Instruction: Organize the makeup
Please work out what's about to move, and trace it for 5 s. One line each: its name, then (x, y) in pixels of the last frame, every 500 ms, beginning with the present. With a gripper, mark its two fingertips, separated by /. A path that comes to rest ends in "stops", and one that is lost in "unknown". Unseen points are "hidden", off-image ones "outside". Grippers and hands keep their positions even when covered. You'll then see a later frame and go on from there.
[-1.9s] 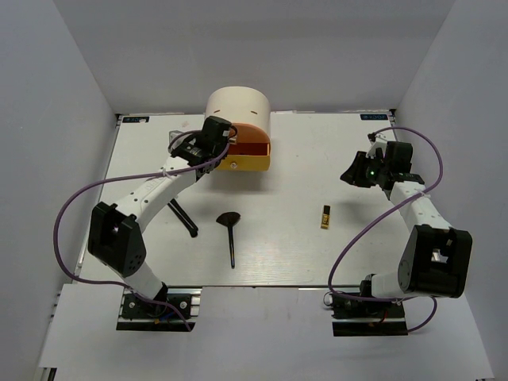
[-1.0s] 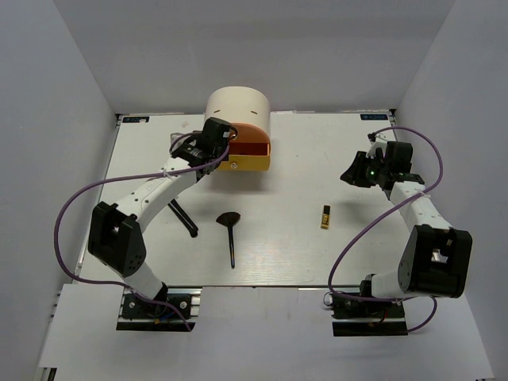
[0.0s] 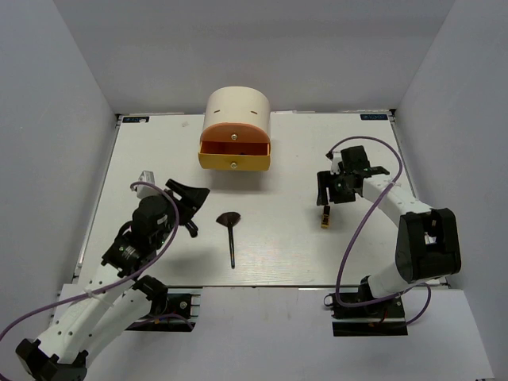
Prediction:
black and gold lipstick: (325, 217) (324, 216) (315, 204) (279, 166) (255, 141) hidden hidden hidden hidden hidden hidden
yellow drawer: (234, 156) (234, 156) (234, 156) (234, 156) (234, 156) (235, 156) (235, 156) (235, 156) (234, 150) stops
robot's left gripper: (197, 200)/(207, 189) (196, 209)/(206, 197) (193, 212)/(203, 200) (194, 214)/(203, 201) (196, 214)/(205, 201) (196, 214)/(205, 201) (196, 214)/(205, 201) (196, 214)/(205, 201) (196, 214)/(205, 202) (197, 213)/(207, 201) (200, 212)/(209, 200)
robot's right gripper: (318, 203)/(334, 202) (318, 219)/(330, 218) (314, 206)/(319, 204) (276, 148)/(278, 142) (254, 146)/(255, 139) (252, 151)/(254, 137) (248, 147)/(248, 147) (239, 168)/(239, 168) (238, 153)/(238, 153) stops

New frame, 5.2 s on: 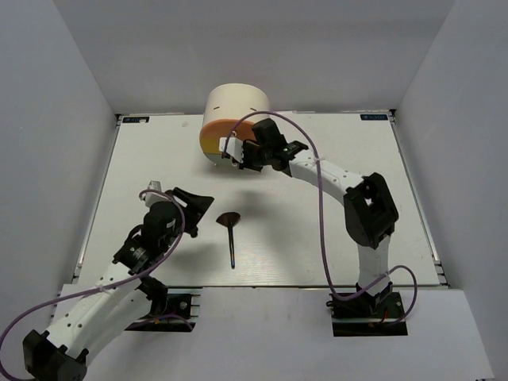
robot's left gripper: (202, 210)/(212, 198) (225, 193)/(225, 193) (231, 180)/(235, 174) (235, 167)/(238, 161) (234, 165)/(236, 160) (233, 166)/(236, 159) (235, 163)/(236, 159) (233, 173)/(235, 170) (231, 184)/(235, 175) (230, 185)/(238, 173) (216, 179)/(220, 175)
robot's right gripper: (239, 163)/(239, 163) (267, 178)/(268, 177) (289, 179)/(294, 172) (295, 181)/(300, 174) (296, 181)/(301, 174) (296, 182)/(302, 175) (296, 182)/(302, 175) (296, 182)/(301, 175) (295, 182)/(301, 175) (295, 183)/(300, 176) (288, 204)/(289, 193)

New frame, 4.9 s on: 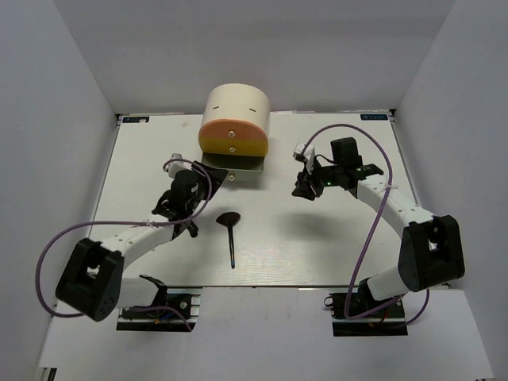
black fan brush: (230, 237) (230, 237) (230, 237) (231, 237) (237, 238) (246, 242) (255, 219) (236, 157) stops
robot's left gripper: (219, 179)/(226, 170) (188, 211)/(198, 200) (171, 235)/(180, 221) (168, 239)/(177, 224) (168, 240)/(176, 225) (170, 243)/(178, 228) (175, 242)/(182, 227) (179, 239)/(187, 224) stops
robot's right gripper: (291, 193)/(294, 185) (265, 242)/(257, 231) (237, 241)/(226, 234) (236, 241)/(226, 237) (244, 242)/(235, 239) (248, 245)/(245, 244) (255, 223)/(254, 220) (237, 158)/(238, 155) (234, 161)/(235, 157) (235, 160)/(236, 157) (236, 164)/(237, 160)

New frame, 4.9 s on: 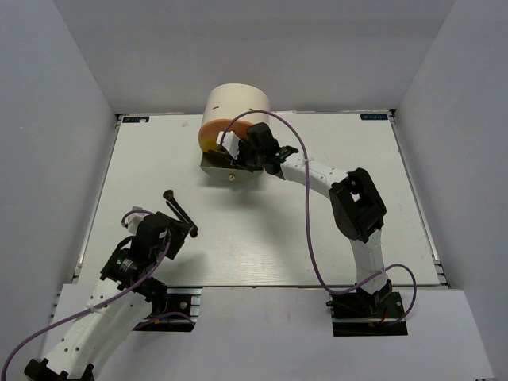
slim black makeup brush: (182, 219) (182, 219) (182, 219) (182, 219) (182, 219) (181, 220) (179, 224) (191, 184) (216, 152) (235, 152) (236, 158)
robot's left gripper: (182, 239)/(191, 225) (182, 239)/(191, 225) (187, 235)/(193, 226) (183, 222)/(192, 214) (173, 222)/(181, 216) (176, 225)/(184, 219) (179, 223)/(180, 222) (188, 183)/(189, 181) (226, 152)/(227, 150) (236, 149)/(237, 147) (236, 154)/(237, 152)
robot's right gripper: (236, 163)/(237, 160) (234, 166)/(236, 158) (232, 154)/(233, 153) (250, 153)/(250, 152) (267, 165)/(267, 165) (271, 167)/(271, 167) (272, 166)/(272, 166) (273, 175)/(285, 154) (290, 159)/(290, 159) (297, 158)/(297, 158) (300, 158)/(300, 158)

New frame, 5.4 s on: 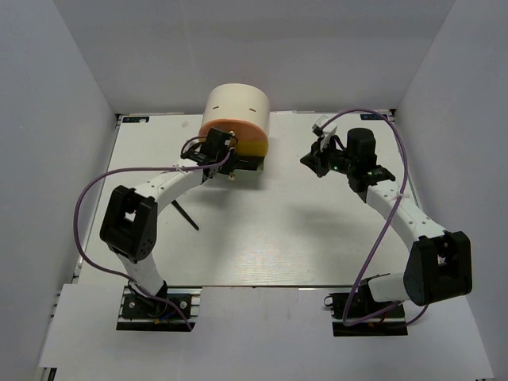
round-headed black makeup brush: (180, 210) (180, 210) (180, 210) (180, 210) (180, 210) (180, 210) (182, 209) (204, 187) (228, 160) (234, 152) (234, 161)
robot's left gripper: (235, 161)/(236, 159) (234, 167)/(236, 158) (235, 155)/(235, 153) (194, 200)/(201, 181) (182, 229)/(194, 210) (175, 216)/(187, 202) (182, 211)/(184, 209) (204, 184)/(206, 182) (237, 158)/(238, 156) (234, 151)/(234, 149) (234, 159)/(234, 156)
robot's right gripper: (301, 159)/(301, 159) (301, 159)/(301, 159) (301, 160)/(301, 160) (297, 170)/(301, 166) (299, 170)/(299, 170) (304, 171)/(304, 171) stops

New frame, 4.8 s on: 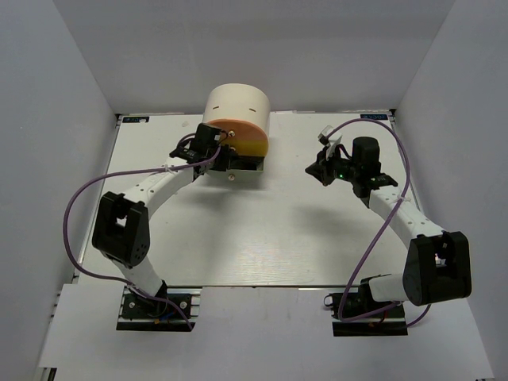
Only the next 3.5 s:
robot's left gripper: (235, 158)/(235, 156) (233, 164)/(235, 158) (233, 157)/(234, 155) (199, 193)/(207, 177) (179, 221)/(187, 202) stops
robot's right gripper: (306, 169)/(306, 169) (306, 169)/(306, 169) (301, 177)/(301, 177) (268, 192)/(268, 192) (245, 178)/(245, 178) (245, 167)/(245, 167) (247, 162)/(247, 162) (245, 184)/(245, 182)

